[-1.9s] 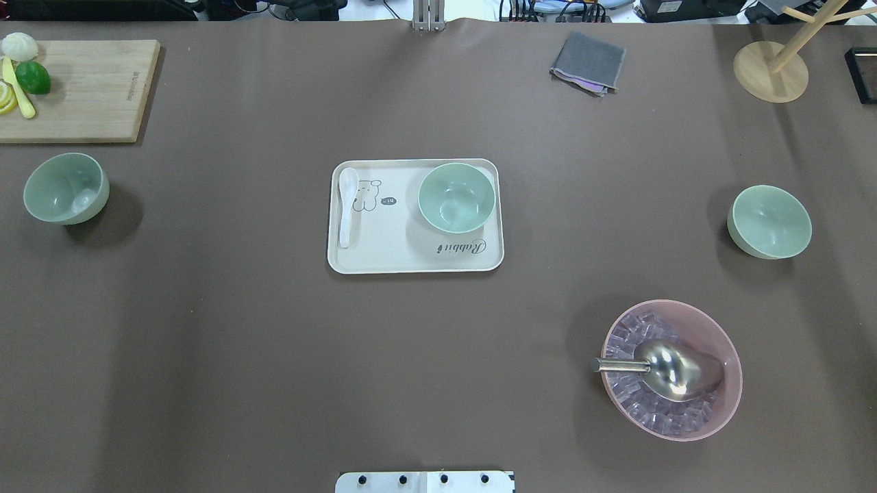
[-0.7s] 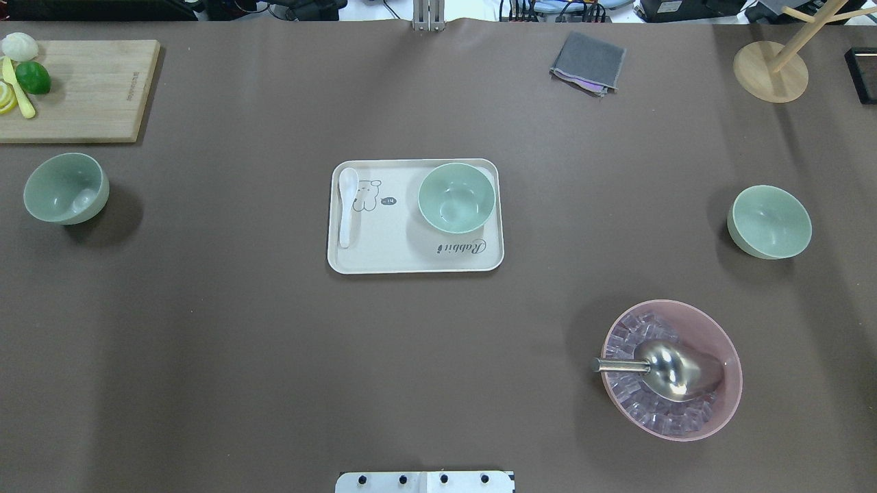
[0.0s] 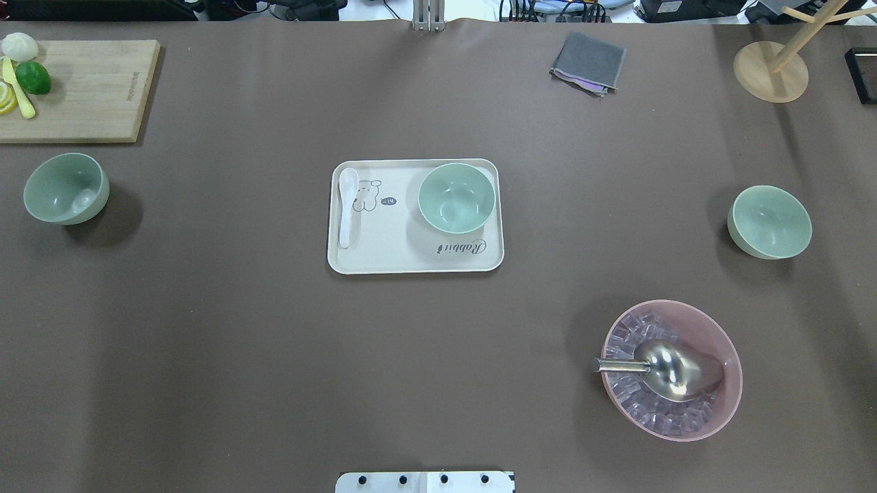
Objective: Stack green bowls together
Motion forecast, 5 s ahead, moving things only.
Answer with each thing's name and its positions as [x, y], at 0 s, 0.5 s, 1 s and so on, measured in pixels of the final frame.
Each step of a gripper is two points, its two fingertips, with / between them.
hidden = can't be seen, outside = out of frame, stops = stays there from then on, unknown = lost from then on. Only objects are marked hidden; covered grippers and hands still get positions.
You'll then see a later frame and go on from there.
green bowl: [769, 222] [769, 222] [769, 222] [769, 222] [765, 220] [739, 207] [655, 193] [559, 179] [509, 174] [477, 178] [468, 175]
green bowl: [66, 189] [66, 189] [66, 189] [66, 189] [66, 189] [66, 189] [66, 189] [66, 189] [66, 189] [66, 189] [114, 187]
robot's left gripper: outside outside outside outside outside outside outside outside/[16, 216] [7, 206]/[42, 204] [25, 204]/[42, 203] [55, 184]/[57, 183]
robot's right gripper: outside [874, 218]/outside [807, 203]/[850, 196] [789, 214]/[826, 209] [788, 224]/[811, 221] [771, 209]/[774, 209] [684, 199]/[686, 199] [587, 191]/[589, 191] [543, 189]/[545, 190] [515, 196]/[517, 197] [502, 193]/[504, 194]

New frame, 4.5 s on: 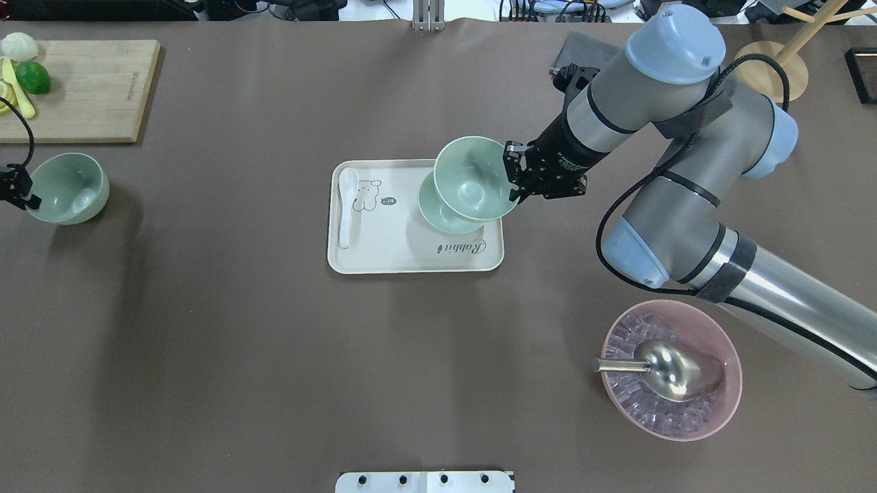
green bowl: [476, 178] [467, 175] [459, 172] [455, 184] [458, 194] stops
green bowl: [66, 189] [117, 187] [168, 185] [219, 191] [311, 200] [381, 198] [427, 191] [465, 185] [461, 188] stops
robot's left gripper: [27, 204]/[41, 203] [57, 182]/[59, 182] [131, 187]/[132, 186] [182, 207]/[184, 206] [271, 222]/[273, 221] [371, 228]/[373, 227] [424, 217]/[426, 216] [430, 204]/[431, 203] [426, 195]/[428, 194] [395, 191]/[432, 173] [209, 196]/[256, 189]
robot's right gripper: [514, 196]/[516, 197] [501, 193]/[504, 193] [492, 186]/[495, 187] [492, 188]/[494, 189] [484, 171]/[519, 186] [585, 137]/[632, 160] [670, 134]/[716, 155] [699, 138]/[744, 158] [703, 141]/[748, 160] [706, 141]/[751, 161] [755, 159]/[800, 170]

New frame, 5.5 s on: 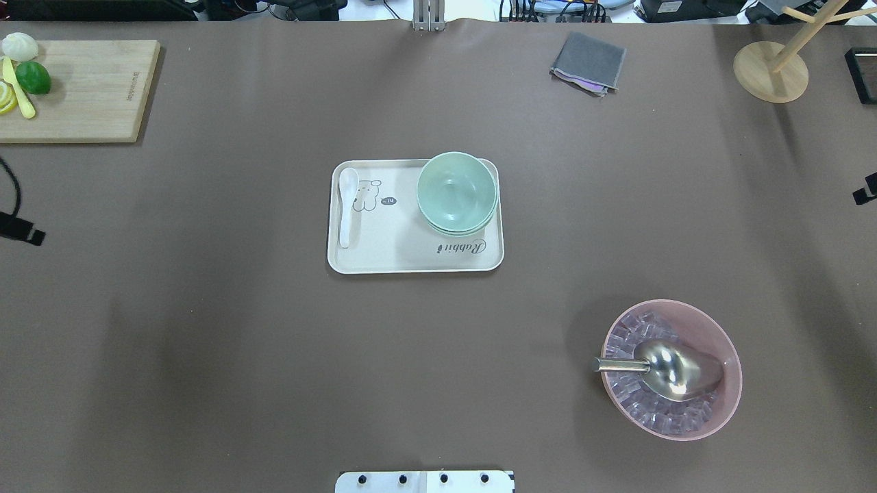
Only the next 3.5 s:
robot's left gripper: outside/[41, 239] outside outside outside outside outside stops
robot's right gripper: [860, 200]/outside outside outside outside outside outside stops

